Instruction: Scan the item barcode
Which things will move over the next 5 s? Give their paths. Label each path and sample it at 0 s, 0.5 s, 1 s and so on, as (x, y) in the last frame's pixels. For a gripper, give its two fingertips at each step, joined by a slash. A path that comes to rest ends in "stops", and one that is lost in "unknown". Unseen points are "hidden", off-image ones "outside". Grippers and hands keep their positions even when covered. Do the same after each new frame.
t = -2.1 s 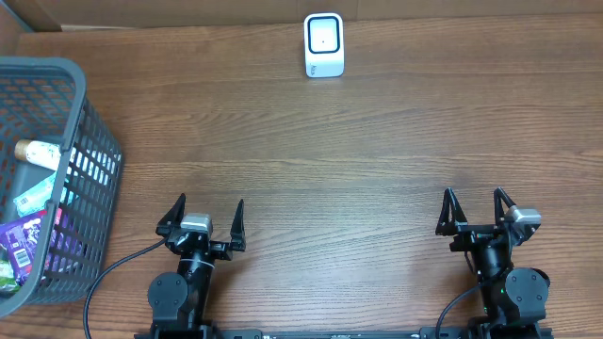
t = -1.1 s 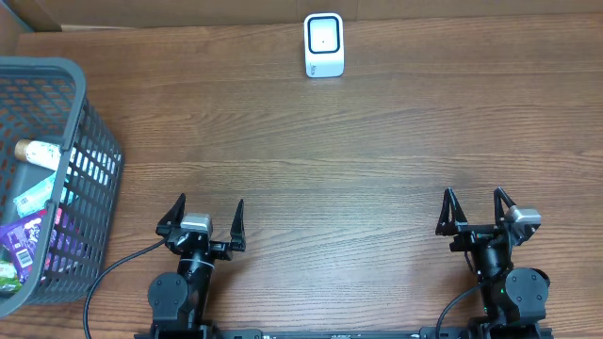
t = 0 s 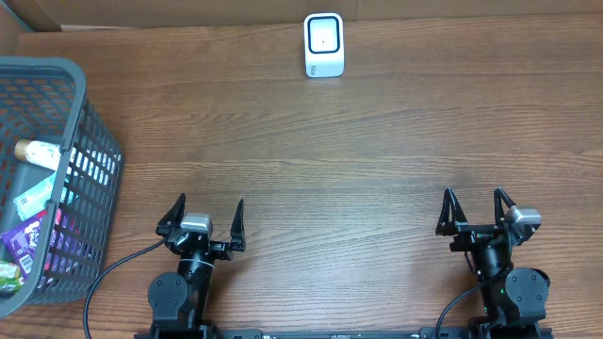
left gripper: (183, 194)/(241, 199) (181, 192)/(240, 198) (179, 192)/(240, 198) (174, 190)/(236, 196) (169, 183)/(234, 189) (165, 174)/(231, 180) (161, 166)/(229, 170) (129, 123)/(211, 126) (96, 79)/(193, 81) (41, 60)/(145, 52) (0, 49)/(27, 35)
right gripper: (449, 188)/(498, 187) (449, 186)/(499, 186) (442, 188)/(493, 183) (433, 195)/(481, 182) (430, 197)/(478, 181) (429, 198)/(477, 181) (428, 199)/(477, 180) (425, 202)/(473, 187) (423, 206)/(469, 193) stops

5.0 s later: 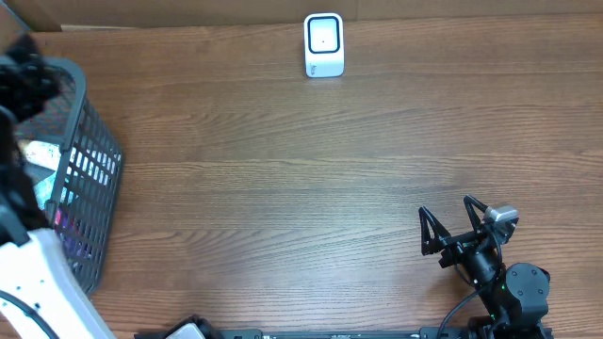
purple package: (41, 242) (41, 242) (41, 242) (41, 242) (41, 242) (41, 242) (39, 240) (35, 225) (32, 151) (105, 66) (278, 118)
left gripper: (0, 49)/(27, 35) outside (2, 160)/(26, 158) (5, 179)/(32, 175) (11, 208)/(41, 200) (17, 220)/(47, 210) (21, 222)/(47, 213) (21, 210)/(40, 202) (14, 147)/(32, 140) (91, 71)/(119, 74) (276, 114)/(293, 107)

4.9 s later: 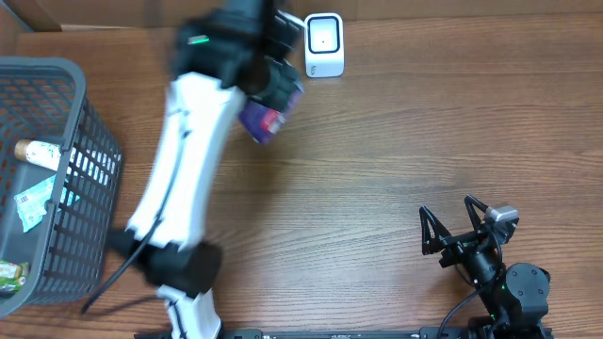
purple package: (270, 109) (308, 155) (329, 163) stops
left gripper: (267, 105)/(285, 98) (313, 149)/(329, 144) (332, 153)/(356, 164) (258, 58)/(292, 68) (45, 73)/(89, 72) outside outside (18, 188)/(46, 174) (31, 194)/(57, 183) (36, 196)/(62, 187) (39, 196)/(63, 188)

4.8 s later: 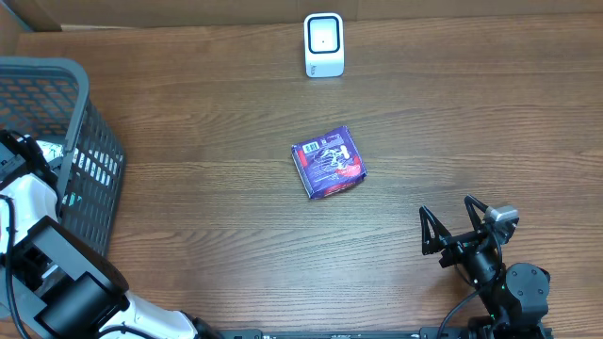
teal packet: (47, 202) (47, 202) (48, 199) (49, 198) (49, 198) (49, 201) (52, 202) (57, 199) (148, 198) (239, 197) (294, 200)
left gripper: (38, 196)/(63, 188) (41, 196)/(64, 188) (32, 188)/(57, 176) (34, 190)/(58, 175) (40, 194)/(60, 183) (42, 196)/(60, 187) (44, 195)/(58, 188) (46, 188)/(58, 183) (104, 155)/(123, 153) (161, 122)/(187, 123) (199, 102)/(229, 105)

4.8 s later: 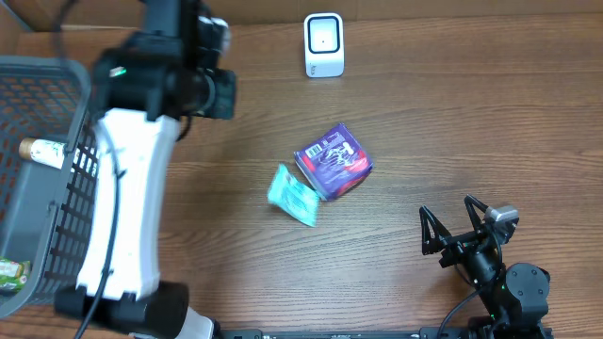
teal packet: (293, 196) (295, 206) (297, 213) stops
white tube with gold cap: (69, 158) (69, 158) (69, 158) (69, 158) (69, 158) (69, 158) (69, 158) (70, 159) (68, 167) (58, 163) (42, 124)
left gripper: (196, 102)/(226, 105) (204, 102)/(234, 105) (160, 104)/(194, 103) (64, 117)/(93, 106) (3, 136)/(23, 118) (21, 157)/(42, 130) (41, 168)/(54, 139) (51, 169)/(59, 144) (55, 169)/(64, 153) (48, 167)/(59, 151) (38, 143)/(55, 128)

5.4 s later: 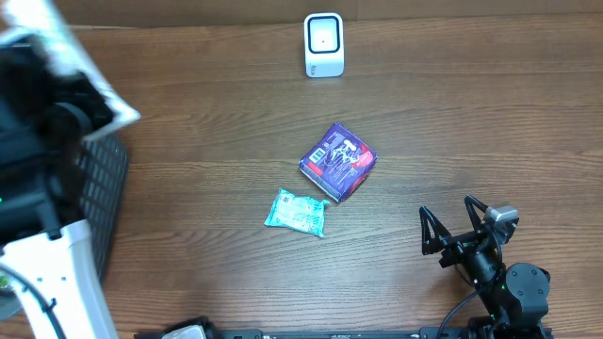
white tube with gold cap: (68, 64) (147, 106) (226, 147) (255, 163) stops
left gripper: (72, 105)/(96, 89) (145, 135)/(169, 126) (218, 165)/(242, 164) (243, 148)/(272, 149) (156, 138)/(192, 136) (74, 160)/(108, 149) (30, 185)/(58, 162) (7, 224)/(29, 204) (4, 253)/(29, 237) (4, 274)/(26, 257) (4, 279)/(24, 262)

